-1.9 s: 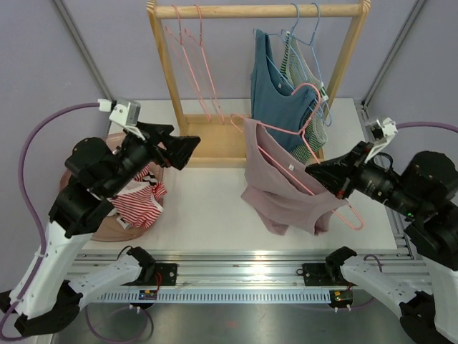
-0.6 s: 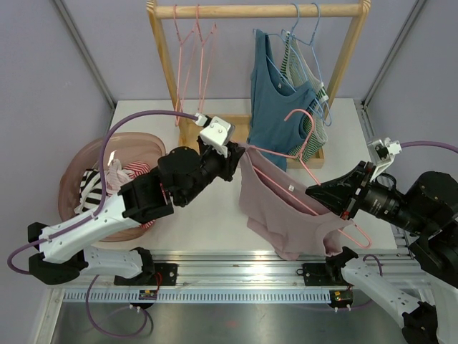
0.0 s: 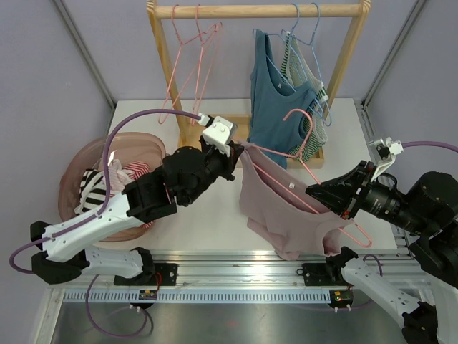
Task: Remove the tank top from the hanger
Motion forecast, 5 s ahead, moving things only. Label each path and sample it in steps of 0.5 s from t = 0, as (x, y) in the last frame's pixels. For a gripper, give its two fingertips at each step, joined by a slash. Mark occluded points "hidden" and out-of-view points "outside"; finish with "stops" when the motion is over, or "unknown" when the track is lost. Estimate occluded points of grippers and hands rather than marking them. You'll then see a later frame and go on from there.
mauve tank top: (286, 210) (276, 209) (271, 213) (261, 226) (251, 226) (249, 228) (249, 229) stops
pink wire hanger: (301, 170) (293, 173) (281, 163) (287, 113) (291, 100) (265, 73) (227, 63) stops
robot's left gripper: (241, 146)/(241, 146) (211, 142)/(212, 142) (224, 161)/(224, 161) (229, 207)/(229, 207) (199, 191)/(199, 191) (186, 191)/(211, 199) (177, 195)/(202, 203) (185, 194)/(209, 202) (219, 199)/(242, 211) (247, 223)/(266, 239) (266, 241)/(267, 241)
robot's right gripper: (307, 187)/(308, 186) (309, 196)/(310, 195) (296, 192)/(296, 191) (284, 140)/(284, 139) (294, 120)/(294, 120) (268, 71)/(269, 71) (229, 71)/(230, 71) (219, 78)/(223, 77) (238, 93)/(268, 85) (274, 153)/(299, 141) (278, 169)/(299, 154)

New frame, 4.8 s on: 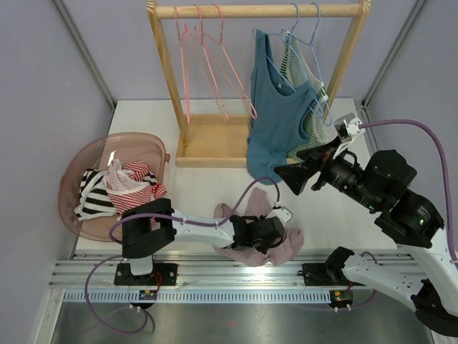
mauve tank top: (259, 234) (235, 227) (182, 194) (150, 194) (131, 195) (127, 199) (129, 199) (122, 200) (116, 199) (113, 195) (113, 195)
pink wire hanger: (226, 64) (223, 66) stops
robot's left gripper: (264, 239)/(268, 243) (242, 222)/(242, 223) (175, 186)/(175, 186) (134, 164)/(135, 164) (109, 172)/(110, 171) (101, 182)/(103, 180) (114, 173)/(139, 160) (140, 161)/(165, 156) (169, 187)/(191, 191) stops
robot's right gripper: (276, 167)/(297, 152) (282, 171)/(303, 155) (282, 171)/(303, 155) (278, 169)/(300, 154) (281, 170)/(302, 155) (274, 171)/(295, 156) (285, 143)/(314, 139) (289, 112)/(323, 111) (296, 72)/(321, 70) (290, 68)/(301, 65) (285, 72)/(285, 72)

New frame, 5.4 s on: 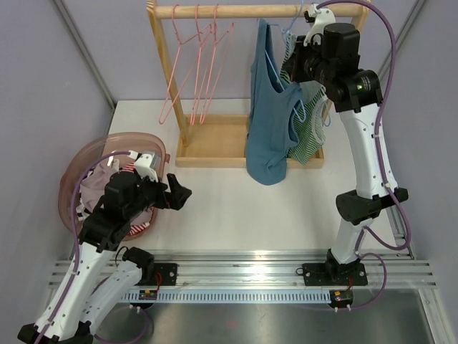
mauve tank top: (113, 195) (122, 203) (119, 200) (113, 194) (113, 193) (113, 193) (113, 193) (108, 191) stops
blue tank top: (270, 113) (282, 132) (292, 170) (290, 204) (286, 206) (266, 193) (263, 210) (276, 220) (247, 230) (234, 233) (234, 233)
blue wire hanger: (286, 59) (300, 84) (313, 139) (315, 175) (315, 179) (304, 185) (294, 166) (310, 96) (305, 112) (296, 95) (266, 67)
robot's left gripper: (168, 186)/(191, 191) (162, 153)/(187, 160) (210, 130)/(237, 146) (240, 130)/(266, 148) (249, 136)/(256, 140) (199, 129)/(201, 129) (216, 154)/(217, 155) (227, 207)/(228, 208) (203, 195)/(205, 196) (173, 187)/(200, 194) (164, 191)/(191, 201)
robot's right gripper: (285, 65)/(285, 65) (302, 95)/(302, 95) (321, 160)/(321, 160) (318, 189)/(318, 189) (318, 192)/(318, 192) (311, 201)/(311, 201) (307, 194)/(307, 194) (308, 134)/(308, 134) (298, 138)/(298, 138) (288, 118)/(288, 118) (262, 70)/(262, 70)

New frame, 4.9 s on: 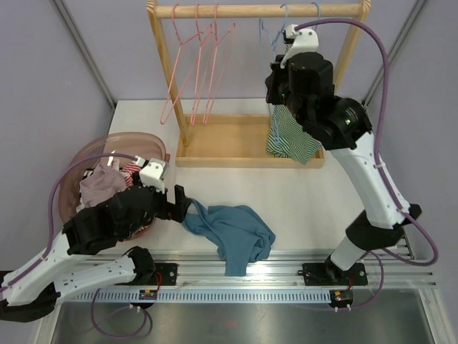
mauve tank top: (107, 191) (107, 191) (107, 191) (108, 191) (109, 193) (110, 194) (110, 194) (110, 194) (118, 203) (125, 207) (126, 208)
blue tank top: (234, 233) (234, 233) (234, 233) (234, 233) (234, 233) (238, 233) (238, 230) (195, 199) (137, 179) (125, 182) (129, 187)
blue wire hanger: (273, 68) (248, 63) (246, 61) (237, 63) (238, 63) stops
robot's left gripper: (164, 190)/(191, 199) (170, 194)/(195, 205) (175, 195)/(199, 206) (185, 197)/(208, 208) (216, 213)/(238, 228) (228, 227)/(248, 242) (243, 234)/(244, 234) (198, 197)/(199, 197) (123, 160)/(124, 159) (121, 168)/(122, 166) (122, 169)/(141, 153)
robot's right gripper: (269, 80)/(269, 80) (245, 65)/(245, 65) (244, 62)/(244, 62) (235, 70)/(258, 64) (275, 113)/(305, 105) (277, 161)/(301, 149) (284, 171)/(306, 157) (287, 173)/(308, 158) (284, 171)/(306, 156) (276, 171)/(297, 157) (287, 154)/(314, 152)

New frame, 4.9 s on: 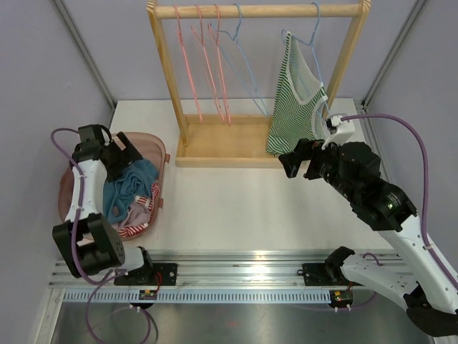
mauve tank top: (126, 208) (126, 208) (115, 200) (113, 199) (112, 199) (112, 199) (112, 199) (112, 199) (122, 206) (111, 199) (111, 199)
blue tank top: (129, 187) (130, 187) (127, 178) (126, 179) (126, 179) (126, 179) (126, 179) (126, 179) (127, 188) (126, 183) (126, 183)
green striped tank top: (296, 112) (296, 112) (296, 112) (296, 112) (292, 112) (294, 112) (296, 106) (304, 116) (303, 172) (292, 205) (288, 211)
blue wire hanger: (310, 64) (310, 64) (310, 64) (310, 64) (303, 66) (303, 65) (307, 59) (321, 73) (316, 135) (306, 180) (309, 188)
robot's left gripper: (122, 174)/(141, 158) (132, 160)/(158, 153) (145, 179)/(171, 178) (153, 185)/(178, 187) (155, 185)/(180, 188) (156, 185)/(182, 188) (157, 184)/(182, 188) (158, 183)/(182, 188) (160, 138)/(185, 149) (226, 151)/(251, 171) (237, 151)/(254, 162)
robot's right gripper: (282, 156)/(308, 153) (304, 138)/(336, 137) (300, 83)/(333, 81) (304, 72)/(324, 69) (306, 70)/(307, 70) (306, 66)/(306, 66) (313, 53)/(314, 53) (325, 58)/(326, 58) (322, 136)/(322, 135) (308, 180)/(309, 179) (311, 188)/(311, 187)

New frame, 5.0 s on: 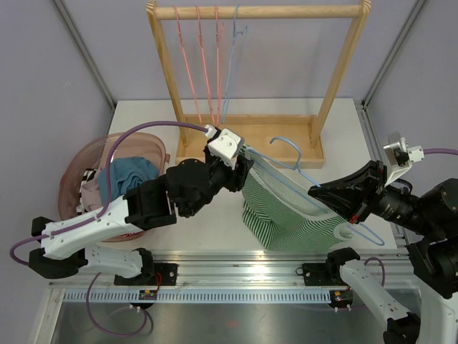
green striped tank top: (288, 211) (273, 208) (254, 212) (249, 234) stops
blue wire hanger: (309, 188) (297, 183) (295, 162) (309, 124) (312, 108) (304, 64) (309, 57) (311, 54) (318, 61) stops
robot's left gripper: (238, 152)/(252, 161) (214, 150)/(214, 150) (197, 153)/(197, 153) (231, 196)/(231, 196) (202, 189)/(228, 198) (182, 189)/(208, 199) (173, 196)/(199, 208) (175, 198)/(200, 210) (183, 199)/(208, 211) (219, 210)/(241, 226) (233, 223)/(252, 240)
robot's right gripper: (310, 188)/(311, 187) (305, 191)/(305, 190) (298, 197)/(298, 197) (303, 159)/(304, 159) (309, 128)/(310, 128) (300, 74)/(301, 74) (311, 61)/(312, 62) (307, 64)/(308, 64) (304, 65)/(322, 69) (317, 106)/(344, 108) (305, 163)/(326, 158)

